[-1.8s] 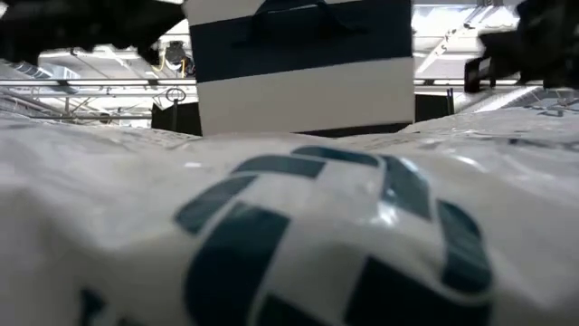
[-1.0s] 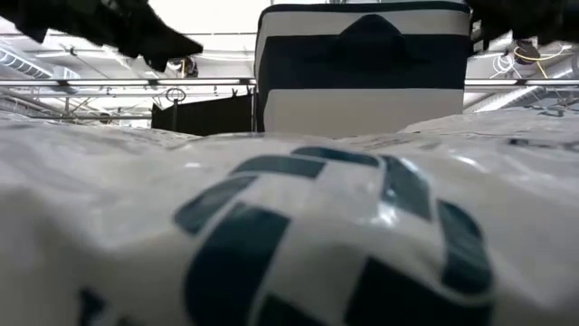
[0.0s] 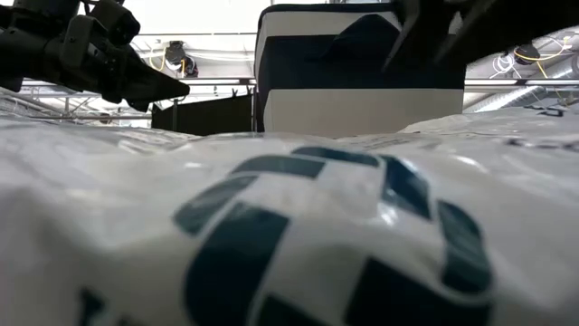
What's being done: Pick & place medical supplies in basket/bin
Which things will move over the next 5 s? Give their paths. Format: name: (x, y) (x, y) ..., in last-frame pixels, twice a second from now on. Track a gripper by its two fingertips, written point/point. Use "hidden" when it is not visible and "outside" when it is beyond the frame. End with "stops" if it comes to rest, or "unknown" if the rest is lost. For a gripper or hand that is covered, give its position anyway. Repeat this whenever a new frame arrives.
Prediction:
red-orange pill bottle: hidden hidden hidden (387, 101) (467, 11) (561, 18) (561, 22) hidden hidden hidden hidden
robot's right gripper: (435, 64)/(393, 71) (418, 157)/(372, 156) (404, 221)/(364, 214) (390, 167)/(371, 170) outside outside outside outside (322, 89)/(321, 93) (337, 171)/(334, 172) (334, 161)/(330, 162)

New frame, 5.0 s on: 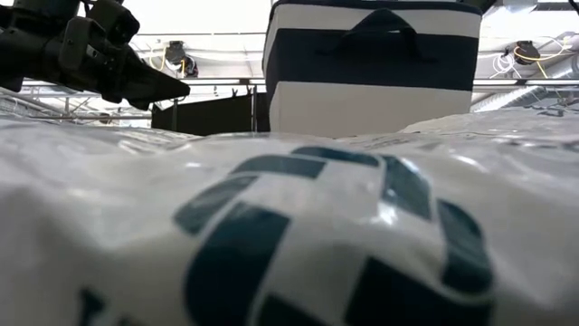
robot's left gripper: (187, 89)/(185, 87) (187, 91)/(185, 89) (188, 88)/(186, 86) (186, 93)/(185, 91) (188, 82)/(185, 79) (220, 49)/(216, 46) (220, 83)/(219, 83) (207, 102)/(207, 101) (199, 95)/(198, 95) stops
robot's right gripper: (334, 161)/(330, 162) (368, 8)/(365, 17) (448, 7)/(448, 8) (497, 10)/(497, 10) outside outside outside outside outside outside/(312, 26) (324, 137)/(320, 152)

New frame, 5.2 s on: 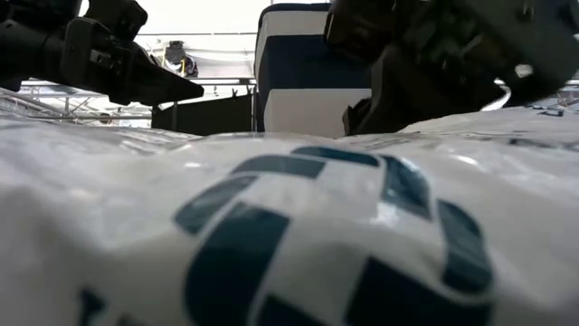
small yellow-orange item: hidden hidden (342, 125) hidden hidden hidden (561, 2) hidden hidden hidden hidden
robot's left gripper: (200, 90)/(199, 89) (200, 91)/(198, 90) (200, 93)/(198, 92) (199, 96)/(197, 95) (198, 98)/(197, 97) (197, 102)/(196, 101) stops
robot's right gripper: (335, 170)/(327, 178) (357, 196)/(344, 198) (347, 127)/(335, 138) outside outside outside outside outside (317, 106)/(318, 106) (311, 159)/(311, 160) (317, 109)/(320, 113)

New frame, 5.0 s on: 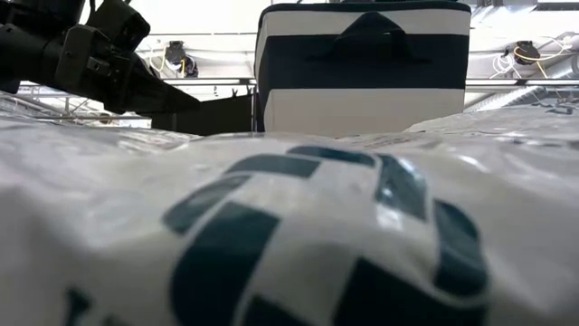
white plastic package with teal logos: (290, 225) (290, 225) (290, 225) (290, 225) (290, 225) (290, 225) (295, 224) (291, 223) (221, 198) (77, 138) (129, 89)
robot's left gripper: (197, 103)/(195, 102) (193, 107)/(191, 106) (195, 98)/(193, 97) (188, 117)/(185, 117) (135, 58)/(130, 57) (53, 25)/outside (130, 131)/(14, 194) (107, 128)/(10, 163) (117, 83)/(116, 83) (129, 38)/(129, 38) outside
robot's right gripper: (317, 109)/(320, 113) outside/(400, 4) outside (479, 7)/(479, 7) (490, 0)/(490, 0) stops

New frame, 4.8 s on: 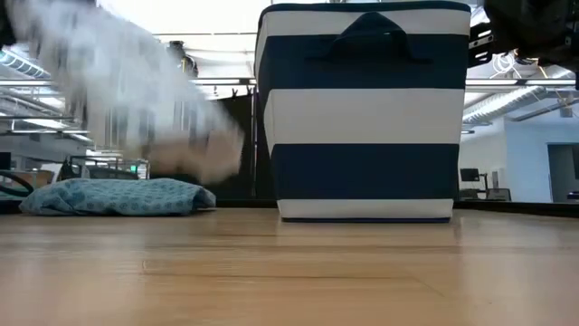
robot's left gripper: (142, 41)/(142, 41) outside (308, 3)/(308, 3) (339, 72)/(339, 72) (336, 115)/(336, 115) (336, 125)/(336, 125) (333, 143)/(333, 143) (324, 82)/(325, 84) (251, 29)/(251, 28) (199, 73)/(199, 73) (189, 96)/(189, 95)
robot's right gripper: (486, 2)/(486, 2) (487, 4)/(487, 4) outside outside outside outside outside outside outside outside outside

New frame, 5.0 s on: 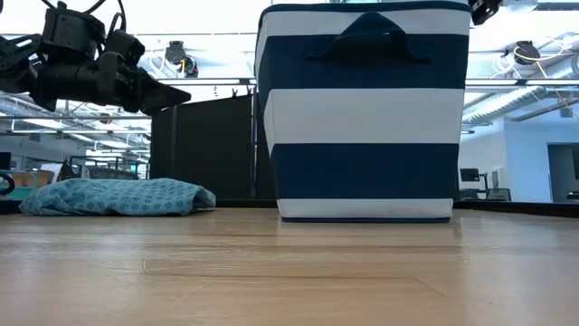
robot's left gripper: (189, 96)/(189, 95) (188, 94)/(187, 93) (187, 90)/(186, 89) (187, 92)/(186, 91) (186, 99)/(185, 98) (187, 104)/(186, 103) stops
robot's right gripper: outside (528, 75)/(528, 75) outside outside outside outside outside outside outside outside outside

